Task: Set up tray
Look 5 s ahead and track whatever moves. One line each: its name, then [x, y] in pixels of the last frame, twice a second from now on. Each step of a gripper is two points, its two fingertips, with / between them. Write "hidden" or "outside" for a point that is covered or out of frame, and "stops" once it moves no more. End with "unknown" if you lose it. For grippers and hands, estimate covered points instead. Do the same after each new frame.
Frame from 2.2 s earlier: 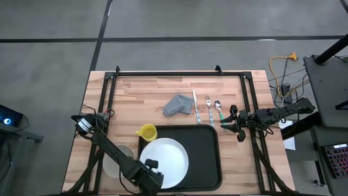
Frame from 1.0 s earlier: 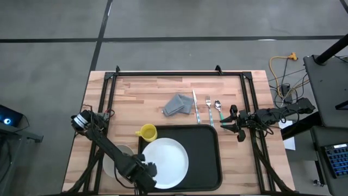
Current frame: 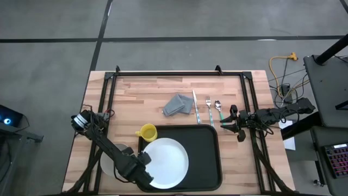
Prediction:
beige bowl: [116, 160] [116, 160] [116, 160] [115, 160] [118, 156] [123, 153] [130, 153] [138, 155] [147, 159] [157, 161] [161, 159]
robot's left gripper: [135, 165]/[139, 172] [132, 163]/[136, 170] [129, 161]/[133, 168] [127, 159]/[130, 166] [129, 167]/[129, 168] [129, 169]/[129, 169] [133, 170]/[133, 170] [138, 174]/[138, 174] [144, 179]/[144, 179] [153, 177]/[153, 177] [155, 174]/[155, 174]

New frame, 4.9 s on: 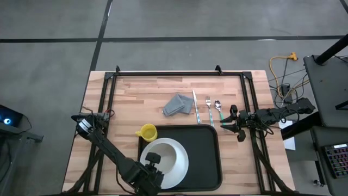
robot's left gripper: [155, 174]/[155, 174] [157, 176]/[157, 176] [155, 179]/[154, 180] [159, 178]/[159, 180] [159, 180]/[158, 182] [159, 185]/[158, 187] [162, 186]/[161, 188] [156, 183]/[154, 185] [140, 167]/[138, 169] [116, 144]/[114, 146] [110, 139]/[109, 140]

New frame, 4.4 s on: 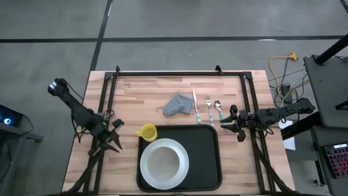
robot's left gripper: [120, 148]/[118, 150] [111, 139]/[109, 141] [114, 142]/[113, 144] [118, 145]/[117, 147] [123, 148]/[121, 150] stops
robot's right gripper: [220, 126]/[220, 122] [220, 126]/[220, 122] [220, 126]/[220, 122] [220, 126]/[220, 122] [220, 126]/[220, 122] [221, 126]/[220, 122] [221, 123]/[220, 119] [234, 98]/[234, 95] [246, 89]/[247, 86] [228, 94]/[230, 91] [216, 87]/[218, 83]

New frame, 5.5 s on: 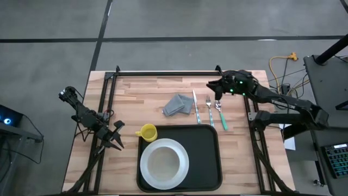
gray cloth napkin: [178, 105] [178, 105] [178, 105] [178, 105] [178, 105] [178, 105] [178, 105] [178, 106] [179, 106] [182, 109] [186, 114]
robot's right gripper: [206, 85]/[207, 83] [198, 91]/[199, 88] [192, 94]/[193, 92] [190, 96]/[192, 93] [184, 103]/[187, 99] [180, 106]/[183, 102] [178, 107]/[180, 104] [179, 105]/[179, 105] [178, 104]/[178, 104] [181, 104]/[181, 104] [190, 113]/[190, 113]

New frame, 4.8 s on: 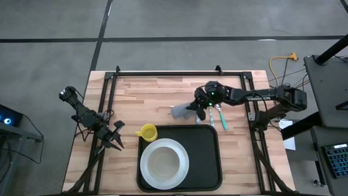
gray cloth napkin: [184, 111] [188, 119] [192, 126] [197, 132] [201, 141] [201, 148] [201, 155] [203, 163] stops
robot's right gripper: [187, 108]/[187, 108] [194, 122]/[194, 121] [199, 135]/[199, 135] [204, 144]/[204, 144] [208, 153]/[208, 153] [205, 167]/[205, 167] [204, 170]/[204, 170] [208, 179]/[208, 178] [212, 177]/[212, 177] [212, 177]/[212, 173] [217, 182]/[216, 175]

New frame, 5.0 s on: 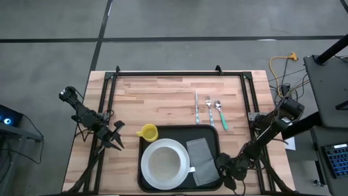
robot's right gripper: [217, 182]/[216, 175] [218, 169]/[218, 162] [213, 162]/[212, 155] [208, 154]/[206, 147] [205, 155]/[203, 148] [204, 157]/[202, 151] [205, 154]/[205, 149] [207, 156]/[206, 150] [207, 153]/[208, 147] [206, 151]/[208, 146] [205, 155]/[204, 149]

